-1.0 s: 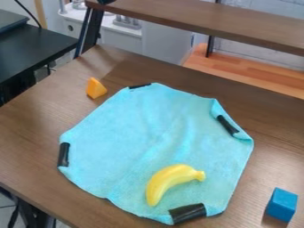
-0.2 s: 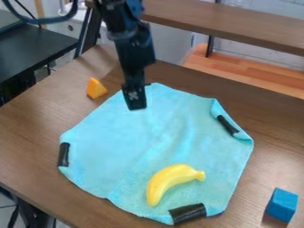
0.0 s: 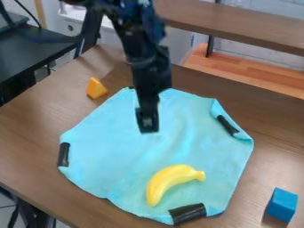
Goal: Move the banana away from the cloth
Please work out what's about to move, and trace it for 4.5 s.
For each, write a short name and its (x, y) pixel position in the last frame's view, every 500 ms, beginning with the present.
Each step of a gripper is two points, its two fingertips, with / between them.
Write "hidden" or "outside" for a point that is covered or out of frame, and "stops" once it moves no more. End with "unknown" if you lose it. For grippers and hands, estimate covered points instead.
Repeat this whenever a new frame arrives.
yellow banana: (171, 180) (171, 180) (171, 180) (171, 180) (188, 162) (209, 140) (234, 131) (266, 142) (271, 147) (270, 149)
black robot gripper: (150, 131)/(143, 113) (164, 162)/(157, 131) (166, 182)/(160, 150) (175, 198)/(168, 167) (195, 179)/(187, 153) (217, 151)/(207, 132) (244, 139)/(232, 123) (276, 149)/(261, 134) (281, 144)/(261, 126) (281, 136)/(256, 116)

